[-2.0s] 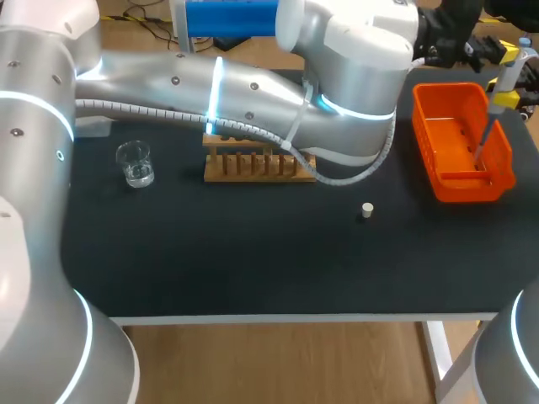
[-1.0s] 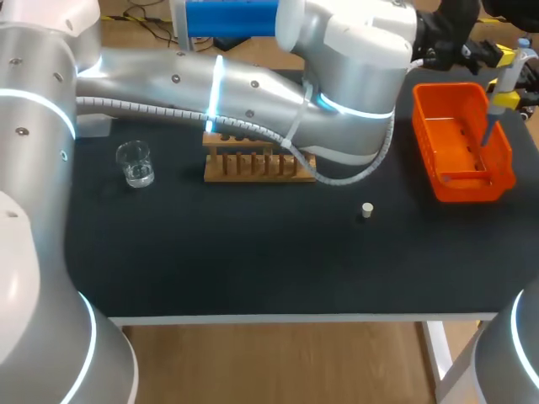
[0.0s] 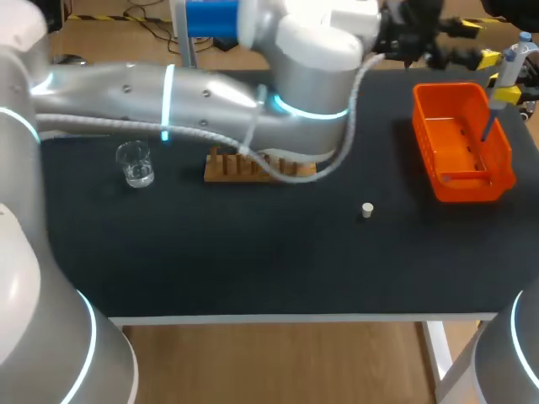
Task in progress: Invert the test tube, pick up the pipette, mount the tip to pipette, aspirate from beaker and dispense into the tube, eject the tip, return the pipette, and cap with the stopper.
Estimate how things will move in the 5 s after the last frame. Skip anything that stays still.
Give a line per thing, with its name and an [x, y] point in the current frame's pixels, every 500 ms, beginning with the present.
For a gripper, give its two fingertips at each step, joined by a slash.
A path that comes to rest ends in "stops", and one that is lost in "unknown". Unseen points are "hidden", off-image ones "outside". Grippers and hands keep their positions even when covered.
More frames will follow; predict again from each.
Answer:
grey and blue pipette: [504, 85] [504, 85] [504, 85] [504, 85] [504, 85] [504, 85] [504, 86] [486, 93] [440, 109] [415, 119] [402, 123]
robot's left gripper: [484, 33]/[499, 54] [425, 50]/[442, 81] [372, 74]/[387, 105] [328, 92]/[342, 124] [303, 99]/[316, 133] stops
robot's right gripper: [492, 92]/[486, 84] [492, 92]/[486, 84] [492, 92]/[486, 84] [492, 92]/[486, 84] [492, 92]/[486, 84] [492, 92]/[486, 84] [492, 92]/[486, 84] [483, 96]/[477, 87] [433, 117]/[426, 108] [394, 131]/[389, 121] [388, 136]/[383, 126]

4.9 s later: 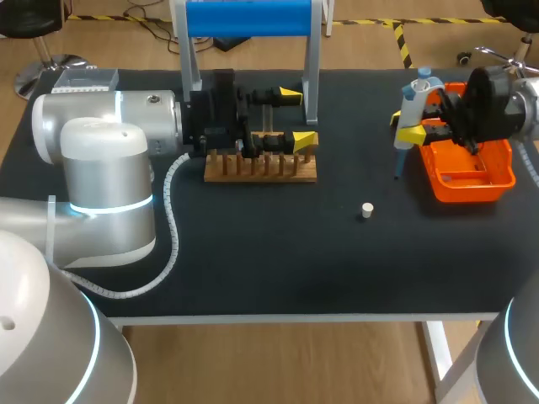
grey and blue pipette: [410, 121] [370, 131] [336, 140] [324, 139] [311, 134] [306, 130] stops
robot's left gripper: [303, 99]/[314, 133] [303, 99]/[314, 133] [305, 96]/[316, 133] [305, 97]/[316, 133] [305, 97]/[316, 133] [305, 97]/[316, 133] [305, 98]/[315, 132] [308, 110]/[312, 120] stops
robot's right gripper: [394, 133]/[389, 123] [344, 145]/[340, 135] [321, 151]/[317, 141] [306, 150]/[304, 139] [293, 144]/[291, 134] [287, 138]/[286, 128] [288, 138]/[287, 128] [286, 138]/[285, 127] [285, 146]/[283, 123] [333, 147]/[325, 109] [374, 139]/[371, 104]

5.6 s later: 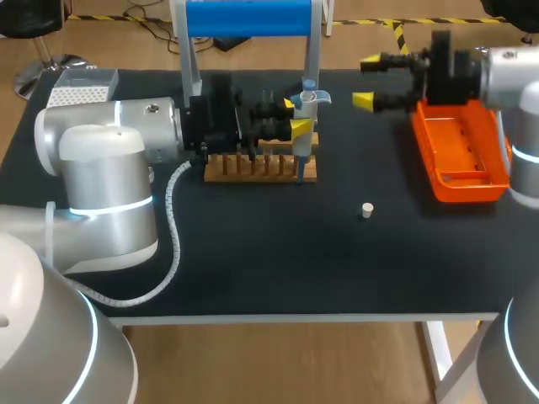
grey and blue pipette: [305, 130] [305, 130] [305, 130] [305, 130] [287, 123] [230, 101] [192, 81] [180, 68] [165, 57] [171, 39] [189, 29]
robot's left gripper: [309, 110]/[312, 120] [309, 110]/[312, 120] [309, 110]/[312, 120] [309, 110]/[312, 120] [301, 108]/[305, 118] [228, 81]/[235, 89] [174, 53]/[182, 59] [177, 43]/[186, 49] [163, 37]/[172, 43] [167, 18]/[177, 21] [182, 7]/[193, 9]
robot's right gripper: [350, 96]/[356, 67] [331, 66]/[339, 38] [311, 48]/[320, 20] stops

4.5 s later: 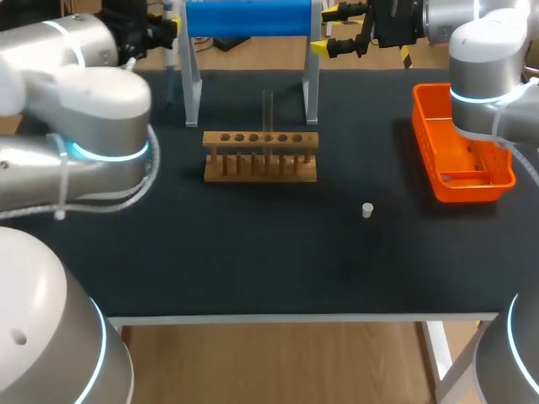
grey and blue pipette: [171, 39] [189, 29] hidden hidden hidden hidden hidden hidden hidden [205, 40] [205, 40]
robot's left gripper: [167, 18]/[177, 21] [182, 7]/[193, 9] [186, 4]/[197, 5] [191, 3]/[202, 4] [194, 6]/[204, 6] [196, 11]/[207, 11] [198, 15]/[208, 16] [194, 7]/[230, 9] outside/[235, 10] [204, 24]/[236, 45] [223, 26]/[240, 55]

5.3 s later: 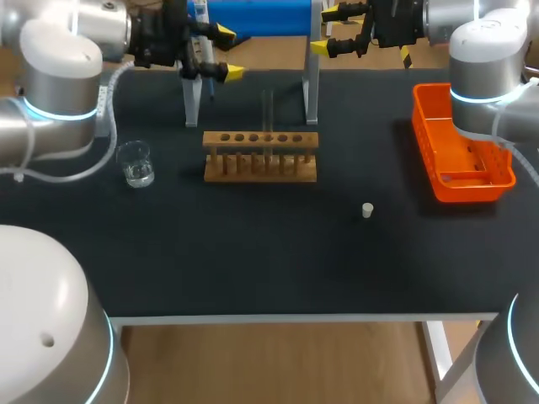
robot's left gripper: [235, 38]/[243, 68] [255, 61]/[254, 87] [263, 68]/[257, 93] [264, 72]/[259, 96] [275, 92]/[277, 119] [276, 92]/[281, 118] [275, 96]/[281, 122] [279, 94]/[286, 121] [283, 100]/[289, 126] stops

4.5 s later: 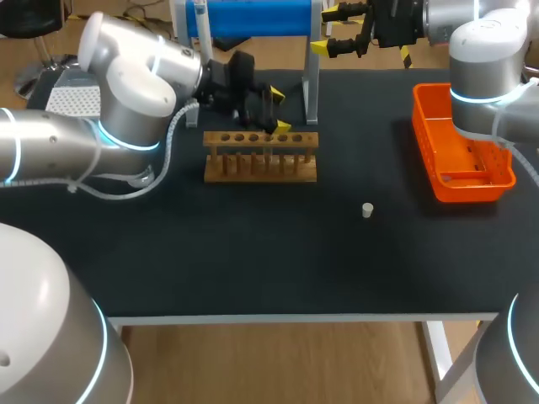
robot's right gripper: [309, 46]/[318, 19] [309, 46]/[318, 19] [338, 74]/[346, 45] [406, 123]/[417, 96] [432, 171]/[441, 141] [431, 180]/[440, 150] [408, 207]/[419, 176] [391, 217]/[405, 188] [378, 224]/[389, 198] [368, 225]/[380, 201] [362, 220]/[372, 201]

